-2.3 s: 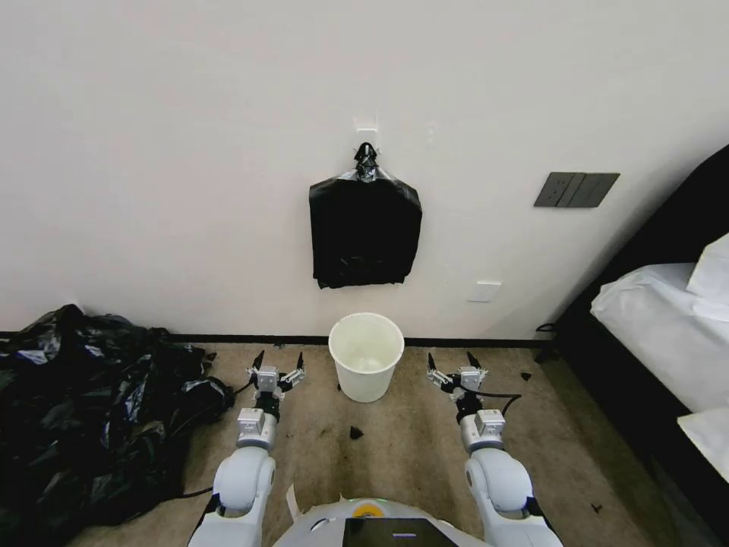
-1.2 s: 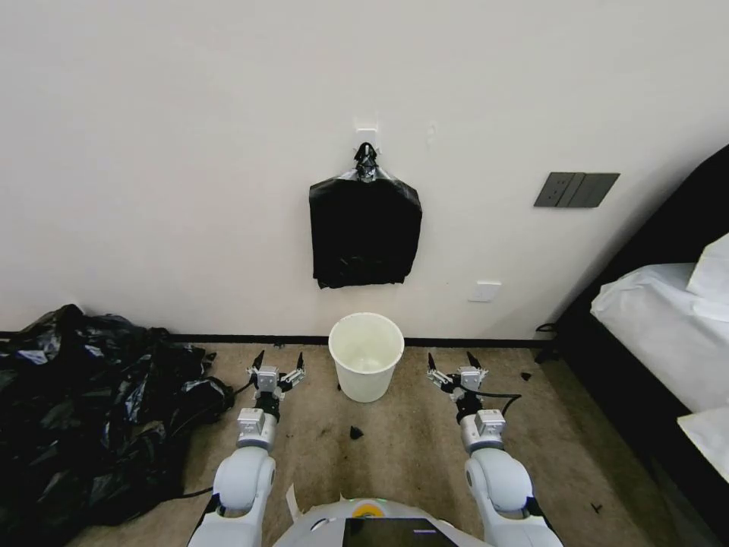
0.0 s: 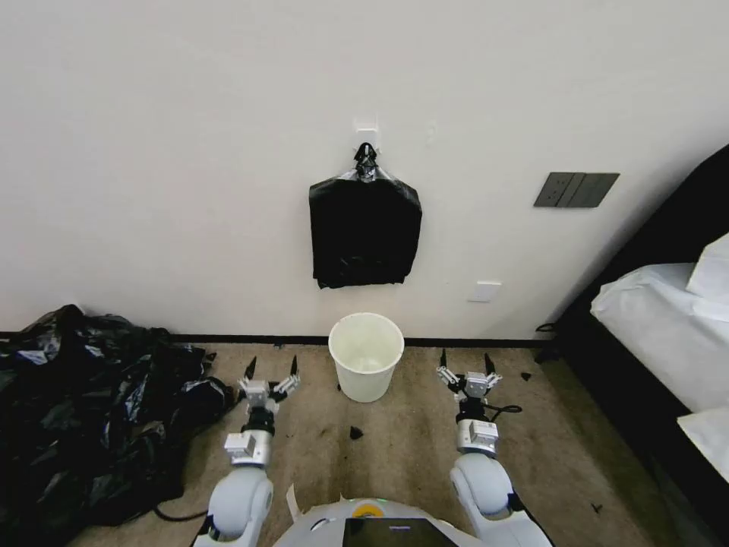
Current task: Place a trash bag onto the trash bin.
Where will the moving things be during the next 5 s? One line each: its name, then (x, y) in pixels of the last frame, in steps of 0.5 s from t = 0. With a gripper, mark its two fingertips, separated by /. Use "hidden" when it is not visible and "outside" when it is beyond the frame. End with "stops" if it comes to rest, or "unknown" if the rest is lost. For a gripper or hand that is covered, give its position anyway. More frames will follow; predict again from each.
robot's left gripper: (256, 358)/(295, 356) (239, 335)/(280, 328) (249, 341)/(290, 337) (241, 345)/(283, 342) (234, 347)/(277, 343) (227, 350)/(270, 345) (227, 354)/(270, 348) (228, 355)/(271, 349) (231, 357)/(273, 351) stops
robot's right gripper: (486, 355)/(445, 350) (482, 340)/(442, 334) (433, 307)/(400, 303) (396, 226)/(382, 205) (368, 197)/(359, 166) (371, 185)/(365, 163) (367, 167)/(364, 158) (367, 169)/(367, 169) (370, 180)/(370, 180) (373, 199)/(373, 199) (369, 186)/(365, 173)

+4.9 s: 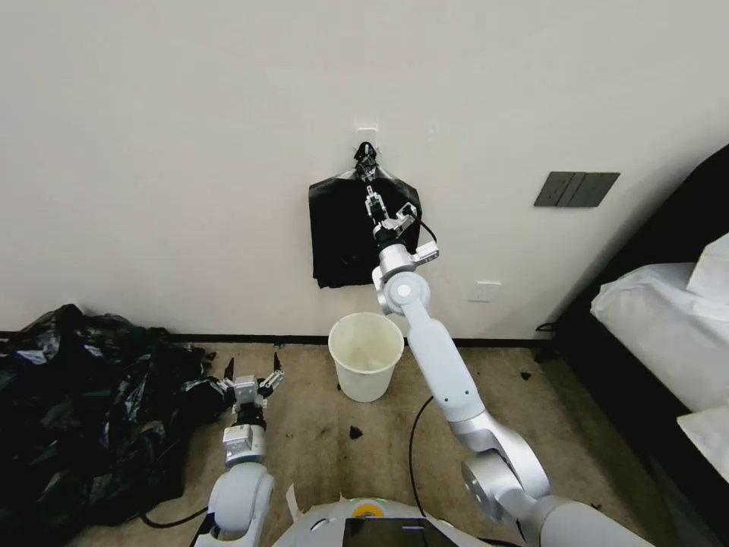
robot's left gripper: (233, 359)/(275, 353) (230, 360)/(272, 353) (230, 360)/(272, 353) (233, 360)/(275, 354) (234, 362)/(275, 355) (236, 362)/(277, 355) (242, 357)/(284, 351) (247, 346)/(289, 343) (260, 299)/(303, 312) (295, 223)/(326, 262) (322, 226)/(338, 265)
robot's right gripper: (371, 186)/(367, 177) (372, 186)/(364, 161) (369, 171)/(364, 157) (368, 167)/(368, 167) (369, 203)/(369, 203) (365, 250)/(365, 250) (354, 289)/(354, 289) (350, 305)/(350, 305) (356, 288)/(356, 288) (347, 277)/(347, 277) (342, 277)/(341, 277)

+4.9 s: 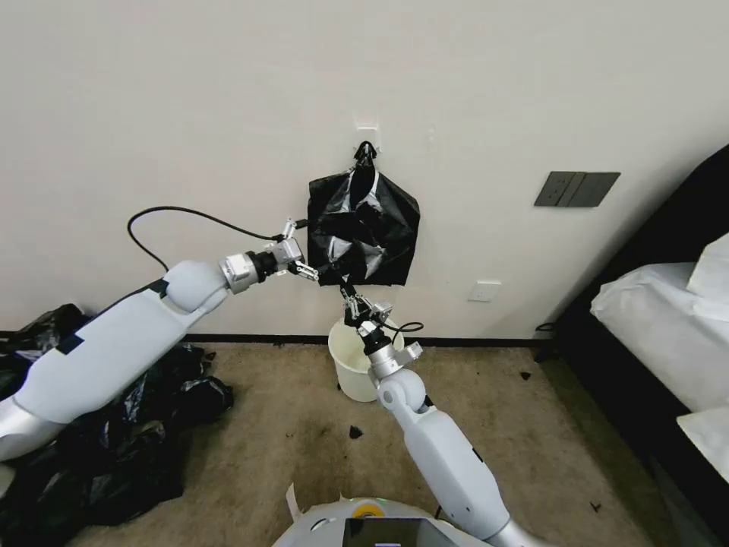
robot's left gripper: (318, 221)/(336, 261) (329, 225)/(343, 260) (328, 228)/(339, 260) (332, 240)/(337, 254) (335, 250)/(335, 250) (335, 253)/(335, 253) (333, 246)/(334, 246) (333, 249)/(333, 249) (335, 252)/(335, 252) (333, 251)/(333, 251) (330, 248)/(330, 248)
robot's right gripper: (341, 277)/(341, 277) (342, 277)/(342, 277) (339, 276)/(339, 276) (339, 275)/(339, 275) (341, 283)/(341, 283) (357, 284)/(338, 289) (398, 278)/(360, 288) (418, 254)/(376, 273) (390, 244)/(358, 272) (398, 249)/(385, 259) (392, 259)/(392, 259)

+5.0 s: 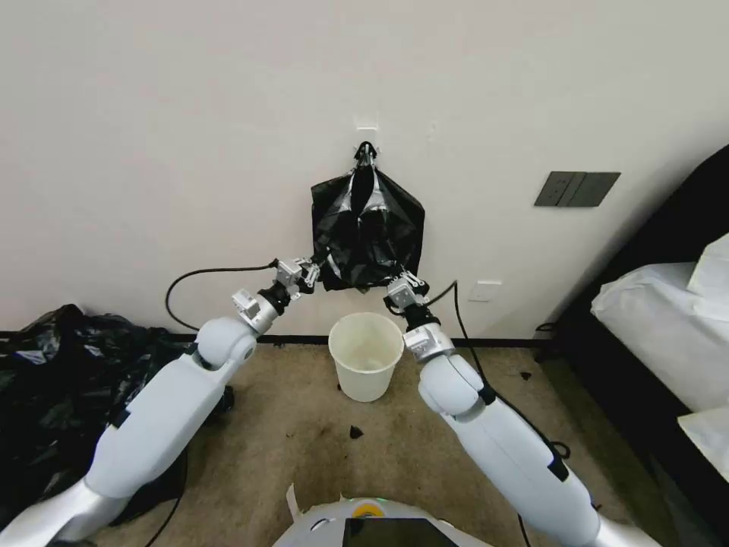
black plastic trash bag: (367, 235) (365, 276) (356, 325) (352, 337) (349, 337) (346, 337) (346, 336) (346, 328) (346, 320) (349, 316) (351, 312)
robot's left gripper: (330, 248)/(330, 248) (294, 269)/(295, 269) (301, 313)/(302, 313) (314, 379)/(329, 377) (304, 395)/(322, 368) (321, 391)/(335, 362) (332, 385)/(341, 364) (327, 361)/(330, 356) (311, 312)/(311, 312) (318, 295)/(318, 296) (326, 286)/(326, 286)
robot's right gripper: (392, 259)/(392, 259) (396, 296)/(396, 296) (380, 296)/(380, 296) (370, 296)/(370, 296) (369, 292)/(369, 292) (365, 289)/(365, 290) (364, 288)/(364, 288) (366, 289)/(366, 289) (392, 289)/(392, 289) (387, 301)/(386, 301) (381, 309)/(381, 309)

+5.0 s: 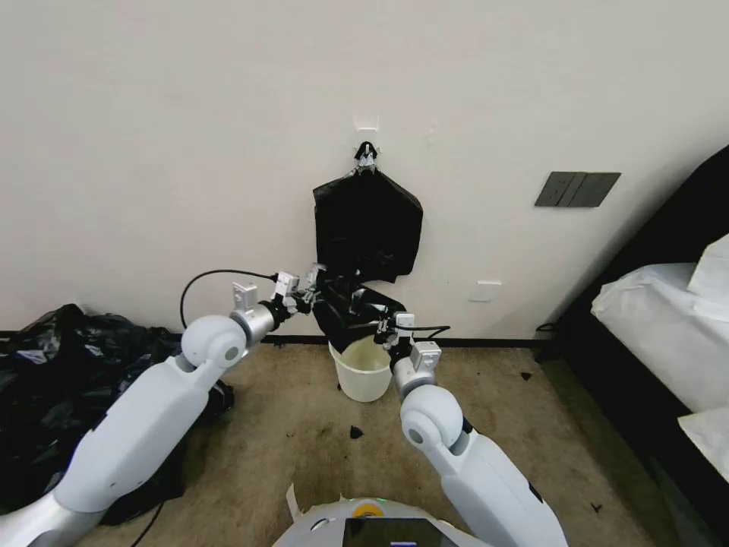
black plastic trash bag: (351, 312) (358, 324) (364, 338) (365, 344) (363, 347) (363, 352) (362, 355) (361, 360) stops
robot's left gripper: (326, 286)/(326, 286) (334, 310)/(334, 310) (347, 334)/(347, 334) (344, 340)/(344, 340) (334, 349)/(334, 349) (327, 363)/(327, 363) (324, 369)/(324, 369) (319, 367)/(319, 367) (319, 371)/(319, 371) (310, 363)/(316, 365) (296, 357)/(319, 368)
robot's right gripper: (381, 309)/(381, 309) (382, 324)/(382, 324) (391, 335)/(391, 335) (393, 337)/(393, 337) (394, 352)/(394, 351) (403, 372)/(403, 371) (398, 376)/(397, 376) (404, 370)/(404, 370) (399, 380)/(392, 381) (417, 371)/(394, 375) (423, 369)/(390, 376)

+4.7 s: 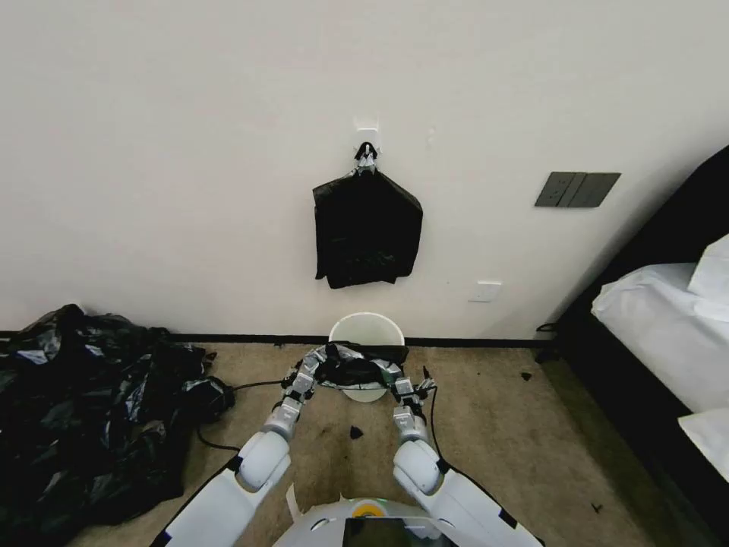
robot's left gripper: (304, 359)/(316, 365) (292, 359)/(319, 375) (280, 354)/(309, 374) (290, 351)/(315, 373) (296, 351)/(310, 383) (292, 347)/(304, 379) (296, 358)/(298, 394) (279, 333)/(291, 364) (260, 296)/(292, 311) (234, 306)/(273, 312) (236, 313)/(273, 318)
robot's right gripper: (424, 368)/(394, 374) (422, 375)/(389, 383) (425, 376)/(389, 386) (422, 369)/(387, 378) (420, 366)/(386, 375) (423, 360)/(390, 367) (425, 355)/(392, 361) (423, 355)/(387, 364) (416, 319)/(377, 334) (395, 303)/(372, 318) (384, 309)/(369, 322)

